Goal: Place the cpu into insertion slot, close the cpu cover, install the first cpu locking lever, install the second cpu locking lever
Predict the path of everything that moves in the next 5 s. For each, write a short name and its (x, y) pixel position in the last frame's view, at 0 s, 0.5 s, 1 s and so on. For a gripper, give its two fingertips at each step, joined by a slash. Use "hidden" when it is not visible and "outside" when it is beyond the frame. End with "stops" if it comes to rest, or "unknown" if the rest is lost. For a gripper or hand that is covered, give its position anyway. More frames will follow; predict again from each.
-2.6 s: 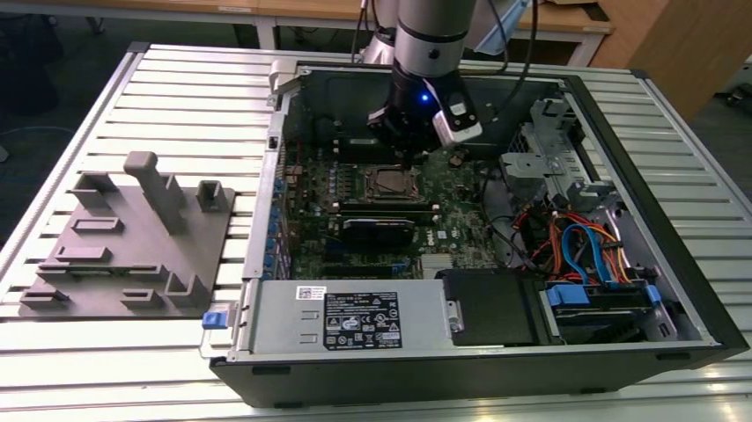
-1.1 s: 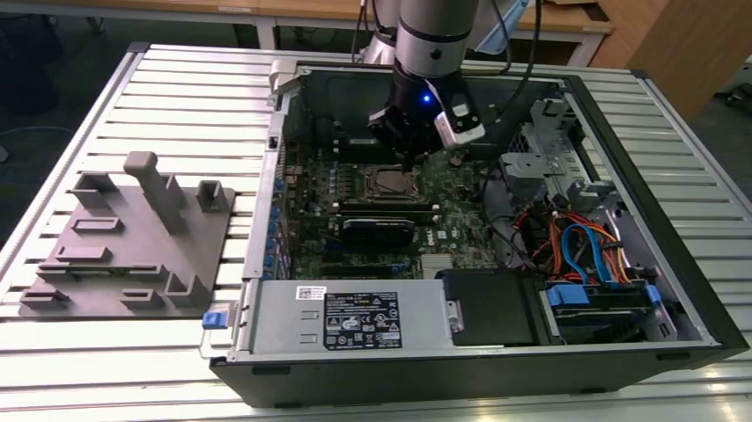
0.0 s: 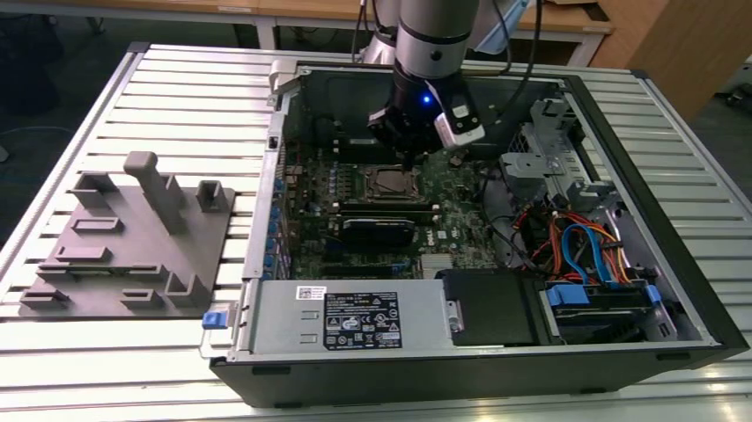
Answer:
gripper: (406, 174)/(406, 174) (406, 175)/(406, 175) (406, 178)/(406, 178) (406, 178)/(406, 178) (406, 178)/(406, 178) (406, 178)/(406, 178) (406, 182)/(406, 182) (407, 187)/(407, 187) (405, 189)/(405, 189) (401, 190)/(401, 190) (400, 193)/(400, 193)

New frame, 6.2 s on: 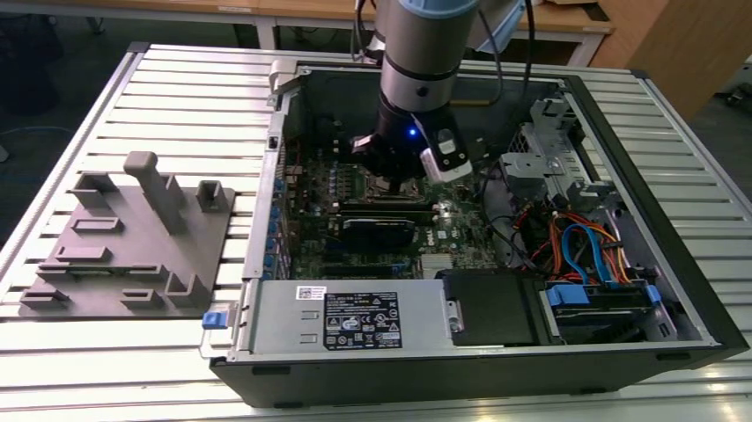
gripper: (393, 198)/(393, 198) (390, 200)/(390, 200) (383, 201)/(383, 201) (381, 204)/(381, 204) (378, 205)/(378, 205) (374, 206)/(374, 206) (372, 207)/(372, 207) (370, 207)/(370, 207) stops

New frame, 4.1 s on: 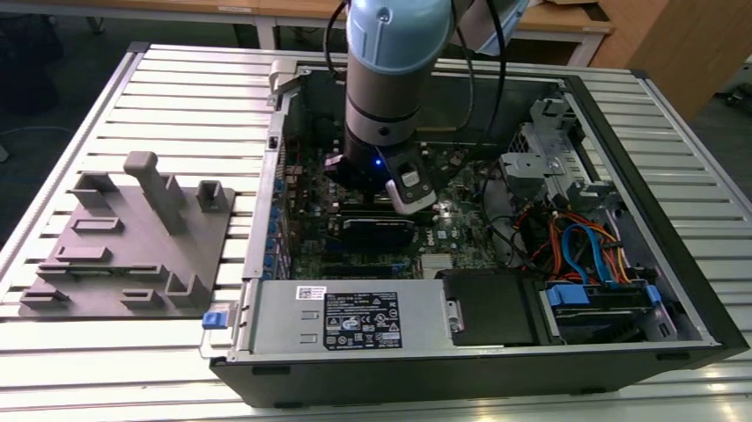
gripper: (368, 207)/(368, 207) (367, 205)/(367, 205) (366, 205)/(365, 205) (364, 205)/(364, 205) (363, 204)/(363, 204) (364, 199)/(364, 199) (364, 194)/(364, 194) (364, 191)/(364, 191) (364, 189)/(364, 189) (365, 183)/(364, 183) (369, 182)/(369, 182)

